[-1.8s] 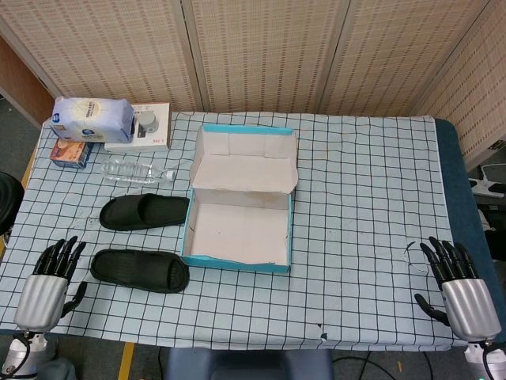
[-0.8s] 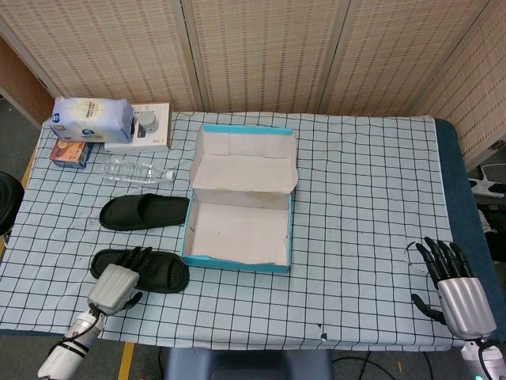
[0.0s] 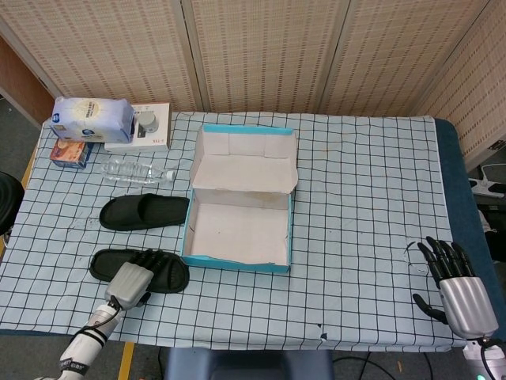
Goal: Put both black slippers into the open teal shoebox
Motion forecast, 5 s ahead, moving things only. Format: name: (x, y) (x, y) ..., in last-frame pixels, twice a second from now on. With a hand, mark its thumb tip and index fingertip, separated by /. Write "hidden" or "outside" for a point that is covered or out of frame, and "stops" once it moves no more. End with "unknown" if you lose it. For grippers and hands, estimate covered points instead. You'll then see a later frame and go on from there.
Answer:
black slipper: (140, 271) (140, 271) (132, 265) (124, 243) (174, 227) (224, 224) (242, 222) (239, 221) (234, 215) (222, 212) (224, 216)
black slipper: (145, 212) (145, 212) (145, 212) (145, 212) (145, 212) (145, 212) (145, 212) (144, 212) (141, 213) (131, 215) (129, 215)
open teal shoebox: (240, 199) (240, 199) (240, 199) (240, 199) (240, 199) (240, 199) (240, 199) (239, 197) (234, 191) (223, 187) (225, 190)
left robot hand: (150, 293)/(169, 257) (152, 290)/(170, 258) (145, 286)/(160, 252) (140, 265)/(152, 228) (185, 249)/(201, 215) (232, 246)/(251, 216) (252, 243)/(270, 215) (248, 240)/(265, 213) (243, 235)/(259, 206) (232, 233)/(245, 203) (234, 237)/(246, 206)

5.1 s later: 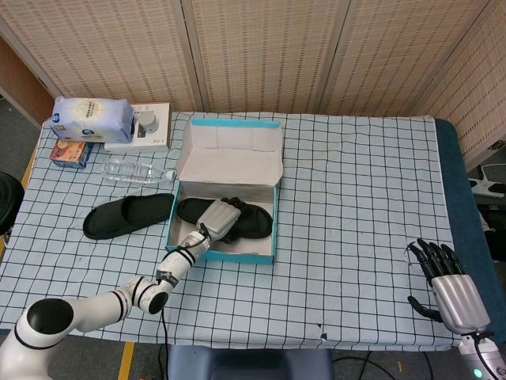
black slipper: (129, 215) (129, 215) (129, 215) (129, 215) (129, 215) (129, 215) (131, 211) (125, 198) (159, 199) (211, 215) (239, 236)
left robot hand: (236, 237)/(247, 207) (235, 234)/(254, 197) (182, 222)/(196, 184) (139, 232)/(148, 192) (121, 236)/(129, 196) (119, 236)/(127, 196) (118, 233)/(126, 194) (109, 223)/(118, 182) (138, 225)/(149, 180) (185, 235)/(202, 194) (212, 243)/(232, 214)
right robot hand: (409, 297)/(410, 245) (408, 298)/(408, 247) (410, 300)/(414, 248) (399, 306)/(400, 253) (391, 312)/(387, 259) (390, 312)/(385, 259) (389, 313)/(384, 259) (386, 313)/(381, 259) (384, 312)/(378, 259) (389, 310)/(385, 257) (391, 310)/(388, 256)

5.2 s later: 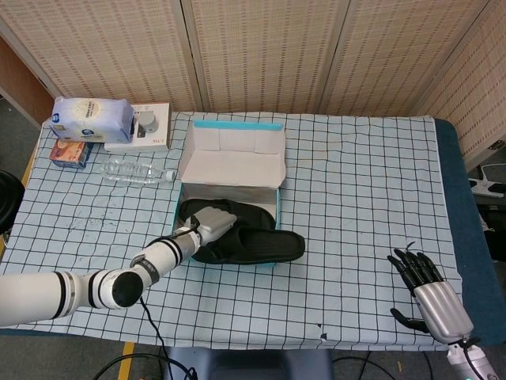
black slipper: (228, 219) (227, 219) (226, 219) (226, 219) (225, 219) (221, 218) (221, 219) (232, 223) (237, 221) stops
black slipper: (247, 245) (242, 244) (235, 239) (225, 240) (220, 245) (213, 245) (214, 251) (223, 246) (228, 245) stops
open teal shoebox: (229, 193) (229, 193) (228, 193) (228, 193) (227, 194) (224, 195) (223, 198) (233, 199) (239, 197) stops
left robot hand: (221, 245)/(241, 222) (217, 244)/(238, 221) (210, 239)/(231, 216) (199, 241)/(222, 217) (195, 244)/(219, 222) (191, 245)/(215, 223) (195, 250)/(219, 227) (205, 245)/(228, 214) (211, 243)/(231, 207) (213, 241)/(233, 206) (214, 242)/(236, 207)
right robot hand: (391, 310)/(388, 256) (391, 310)/(387, 256) (391, 310)/(387, 257) (394, 309)/(391, 256) (392, 310)/(389, 257) (391, 310)/(388, 257) (392, 310)/(388, 256) (391, 311)/(388, 258) (390, 312)/(385, 259) (363, 304)/(352, 255) (311, 292)/(287, 251)

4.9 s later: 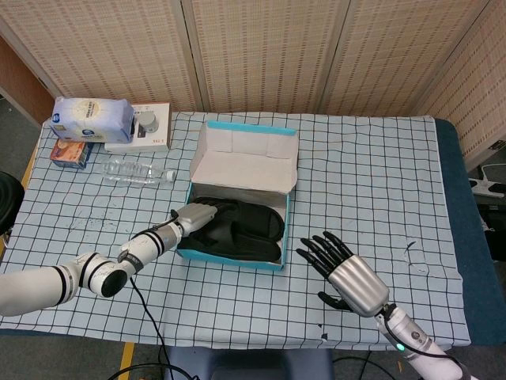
black slipper: (238, 219) (240, 218) (241, 218) (236, 212) (232, 206) (231, 205) (231, 204) (231, 204) (234, 200) stops
black slipper: (229, 241) (232, 241) (232, 241) (231, 237) (229, 234) (228, 232) (227, 230) (228, 228) (230, 217) (231, 223) (232, 223)
open teal shoebox: (240, 196) (242, 195) (242, 195) (237, 190) (229, 184) (229, 184) (229, 182) (229, 182) (232, 177) stops
left robot hand: (213, 241)/(235, 207) (217, 244)/(239, 211) (217, 245)/(240, 212) (219, 245)/(240, 213) (217, 245)/(236, 211) (214, 246)/(234, 209) (203, 245)/(222, 211) (196, 254)/(210, 222) (205, 238)/(210, 207) (195, 234)/(203, 205) (203, 234)/(214, 200)
right robot hand: (319, 294)/(296, 250) (278, 287)/(249, 254) (271, 283)/(243, 252) (267, 275)/(240, 245) (267, 272)/(244, 240) (267, 271)/(243, 238) (283, 271)/(260, 236) (324, 270)/(303, 232) (358, 283)/(342, 242) stops

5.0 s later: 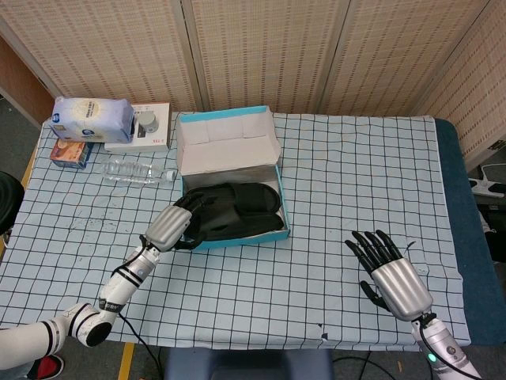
black slipper: (233, 200) (231, 196) (227, 194) (228, 194) (228, 194) (228, 194) (227, 194) (226, 191) (225, 187) stops
black slipper: (232, 223) (227, 218) (221, 214) (223, 216) (224, 216) (224, 216) (223, 216) (222, 217) (221, 216) (225, 212) (225, 212)
open teal shoebox: (232, 178) (231, 173) (227, 169) (226, 171) (226, 171) (226, 171) (226, 171) (225, 170) (225, 167) stops
left robot hand: (203, 234)/(214, 200) (192, 226)/(207, 198) (189, 225)/(204, 197) (196, 228)/(209, 197) (204, 241)/(213, 209) (208, 253)/(222, 219) (208, 252)/(226, 221) (205, 255)/(225, 224) (203, 254)/(222, 224) (169, 250)/(181, 213) (66, 273)/(58, 234)
right robot hand: (362, 282)/(345, 241) (361, 283)/(345, 242) (360, 283)/(343, 243) (358, 284)/(341, 244) (358, 285)/(341, 246) (360, 287)/(342, 247) (359, 289)/(341, 250) (359, 291)/(341, 251) (361, 290)/(343, 250) (374, 287)/(361, 246) (402, 275)/(398, 234)

